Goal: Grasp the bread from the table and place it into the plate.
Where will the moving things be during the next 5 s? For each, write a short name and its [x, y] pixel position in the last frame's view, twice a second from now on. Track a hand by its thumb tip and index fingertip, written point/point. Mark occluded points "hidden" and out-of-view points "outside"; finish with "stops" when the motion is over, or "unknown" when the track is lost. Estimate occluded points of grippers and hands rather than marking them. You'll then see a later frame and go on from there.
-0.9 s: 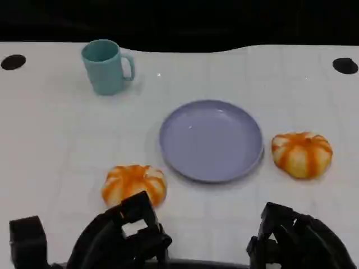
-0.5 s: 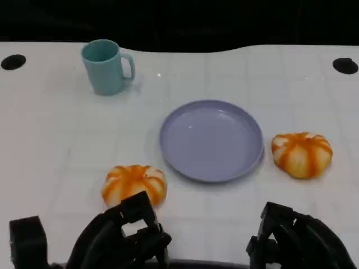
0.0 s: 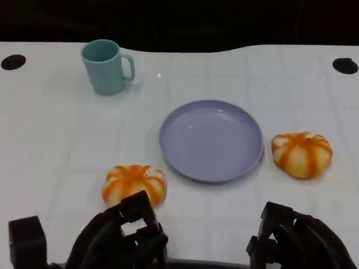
orange-striped bread bun: [134, 191] [134, 191] [134, 191] [134, 191] [134, 191] [134, 191] [135, 189] [136, 185] [137, 184] [139, 175] [136, 159]
left black robot hand: [165, 238]/[159, 231] [168, 238]/[165, 207] [157, 234]/[161, 180] [146, 230]/[156, 154] [140, 219]/[155, 149] [141, 217]/[153, 153] [139, 216]/[152, 161] [145, 211]/[154, 169] [146, 205]/[154, 169] [148, 199]/[152, 165] [144, 186]/[148, 153]
right black robot hand: [251, 248]/[261, 242] [249, 248]/[260, 242] [248, 247]/[257, 240] [246, 245]/[255, 239] [245, 245]/[254, 238] [244, 246]/[253, 239] stops

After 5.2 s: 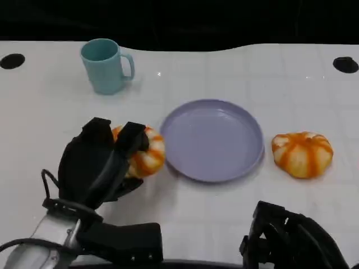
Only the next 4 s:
orange-striped bread bun: [134, 152] [166, 129] [198, 134] [211, 149] [206, 154] stops
left black robot hand: [141, 180]/[146, 147] [170, 159]/[175, 124] [197, 162]/[208, 127] [204, 171]/[224, 131] [211, 164]/[226, 97] [209, 168]/[211, 105] [196, 190]/[194, 145] [184, 213]/[176, 185] [171, 236]/[158, 225]
right black robot hand: [243, 248]/[252, 241] [242, 249]/[251, 242] [241, 251]/[251, 244] [240, 253]/[250, 245] [240, 253]/[250, 245] [241, 254]/[251, 247] [242, 255]/[252, 247] [244, 255]/[253, 248] [245, 256]/[255, 249]

